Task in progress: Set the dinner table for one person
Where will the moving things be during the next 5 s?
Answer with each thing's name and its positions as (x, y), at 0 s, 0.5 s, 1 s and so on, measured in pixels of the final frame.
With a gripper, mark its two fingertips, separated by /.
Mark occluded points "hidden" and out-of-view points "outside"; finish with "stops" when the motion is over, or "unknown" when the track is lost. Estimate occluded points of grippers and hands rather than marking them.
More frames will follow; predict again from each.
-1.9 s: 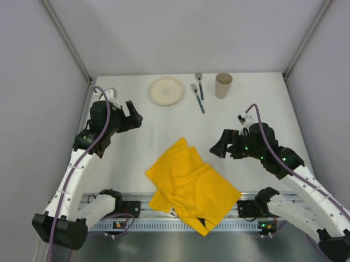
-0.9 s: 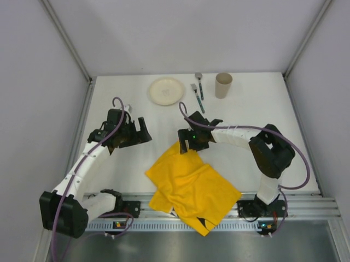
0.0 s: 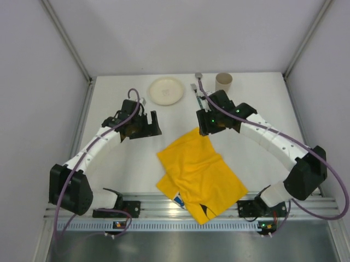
yellow cloth placemat: (200, 176) (200, 176) (200, 176) (213, 164) (229, 160) (229, 160) (223, 157) (207, 152) (199, 147) stops
robot's left gripper: (144, 136)/(161, 133) (152, 143)/(169, 141) (153, 132)/(171, 131) (159, 127)/(177, 126) (169, 137)/(186, 139) (180, 149)/(190, 153) (189, 151)/(189, 151) (141, 146)/(141, 146) (129, 158)/(145, 151) (137, 130)/(154, 125) (148, 125)/(163, 120)
robot's right gripper: (201, 132)/(210, 129) (205, 147)/(215, 145) (210, 142)/(210, 142) (250, 122)/(250, 122) (274, 139)/(274, 139) (269, 141)/(269, 141) (264, 142)/(264, 142) (261, 134)/(262, 134) (239, 117)/(243, 118) (230, 127)/(249, 129) (217, 148)/(234, 151)

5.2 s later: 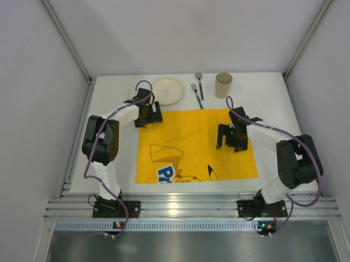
cream round plate: (166, 91) (166, 91) (166, 91) (166, 91) (166, 91) (166, 91) (166, 91) (168, 91) (175, 96) (183, 104) (191, 153)
beige cup: (223, 86) (223, 86) (223, 86) (226, 88) (237, 84) (234, 113) (226, 114) (225, 111) stops
robot's left gripper: (144, 126)/(160, 122) (136, 129)/(152, 125) (124, 114)/(142, 106) (126, 119)/(144, 111) (146, 92)/(161, 85) (142, 99)/(155, 91) (149, 97)/(158, 91) (150, 96)/(155, 93) (153, 94)/(153, 94) (162, 102)/(162, 102) (172, 148)/(172, 148)
robot's right gripper: (217, 148)/(234, 151) (216, 146)/(233, 148) (226, 58)/(243, 64) (232, 92)/(234, 93) (241, 87)/(243, 87) (244, 120)/(245, 121) (232, 110)/(233, 110) (224, 112)/(240, 114) (231, 83)/(252, 87) (224, 83)/(244, 87) (201, 87)/(217, 90)

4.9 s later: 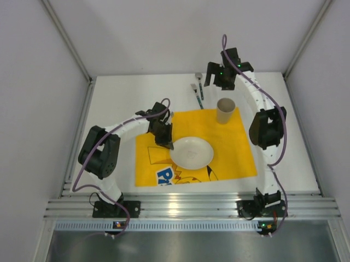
green-handled fork: (198, 98) (198, 98) (198, 98) (199, 94) (200, 87) (200, 102) (195, 98) (192, 96) (190, 94) (189, 94) (184, 97)
robot's left gripper: (173, 148)/(173, 148) (162, 144)/(179, 143) (158, 146)/(175, 145) (155, 147)/(172, 147) (155, 132)/(172, 132) (163, 113)/(179, 110) (186, 103)/(193, 99) (190, 99)/(195, 96) (189, 97)/(192, 95) (188, 95)/(191, 92) (181, 91)/(185, 87)
robot's right gripper: (204, 86)/(221, 89) (187, 102)/(202, 104) (199, 103)/(204, 102) (203, 102)/(204, 102) (202, 81)/(204, 81) (208, 102)/(210, 102) (195, 100)/(196, 100) (192, 101)/(193, 101) (190, 100)/(191, 101) stops

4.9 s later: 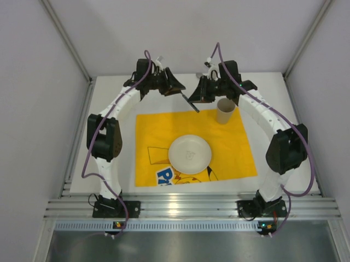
green-handled fork: (184, 96) (179, 102) (151, 138) (146, 153) stops
green-handled spoon: (204, 86) (204, 86) (204, 86) (204, 86) (204, 86) (204, 86) (204, 86) (204, 86) (205, 85) (211, 88) (210, 98)
robot's left gripper: (181, 91)/(185, 88) (182, 90)/(182, 90) (154, 124)/(154, 123) (149, 145)/(149, 145) (138, 140)/(155, 142) (146, 120)/(164, 119) (136, 128)/(155, 127) (127, 132)/(146, 130) (127, 130)/(145, 129) (131, 122)/(149, 120) (143, 121)/(160, 118)
robot's right gripper: (188, 101)/(189, 101) (183, 101)/(189, 103) (203, 85)/(215, 91) (203, 88)/(215, 94) (207, 92)/(219, 99) (204, 73)/(219, 77) (202, 99)/(216, 99) (206, 95)/(213, 94) (209, 94)/(210, 94) (219, 73)/(220, 73) (225, 69)/(236, 69)

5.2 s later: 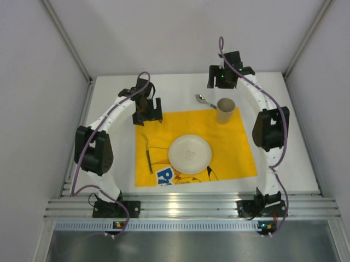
cream round plate: (190, 154) (190, 154) (190, 154) (190, 154) (190, 154) (190, 154) (190, 154) (193, 151) (196, 150) stops
beige cup: (225, 111) (225, 111) (223, 113) (221, 116) (221, 116) (219, 116) (216, 114) (220, 109) (224, 106) stops
green-handled spoon: (209, 104) (209, 104) (210, 103) (215, 97) (226, 90) (240, 92) (230, 122) (233, 114) (237, 109) (245, 114) (247, 128)
robot's left gripper: (144, 125)/(161, 122) (129, 130)/(148, 127) (128, 134)/(146, 132) (125, 134)/(143, 131) (127, 135)/(145, 132) (132, 134)/(149, 131) (133, 134)/(150, 130) (132, 134)/(149, 130) (135, 131)/(152, 127) (138, 128)/(155, 125) (140, 127)/(157, 124)
robot's right gripper: (209, 87)/(221, 87) (205, 97)/(217, 97) (207, 107)/(213, 106) (213, 103)/(213, 102) (227, 90)/(227, 90) (243, 88)/(244, 88) (230, 121)/(231, 121) (233, 113)/(233, 113) (237, 111)/(238, 111) (249, 97)/(250, 97) (246, 138)/(247, 138)

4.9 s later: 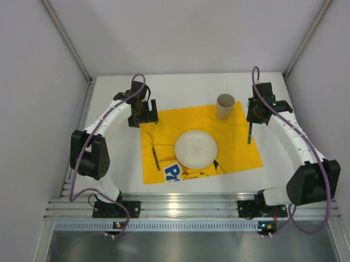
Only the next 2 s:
green-handled spoon: (251, 123) (234, 141) (228, 148) stops
robot's left gripper: (139, 126)/(156, 123) (140, 128)/(157, 125) (139, 129)/(156, 126) (145, 108)/(163, 105) (143, 105)/(163, 106)
robot's right gripper: (251, 120)/(252, 120) (231, 146)/(232, 146) (218, 142)/(235, 142) (227, 114)/(248, 112) (231, 126)/(251, 126)

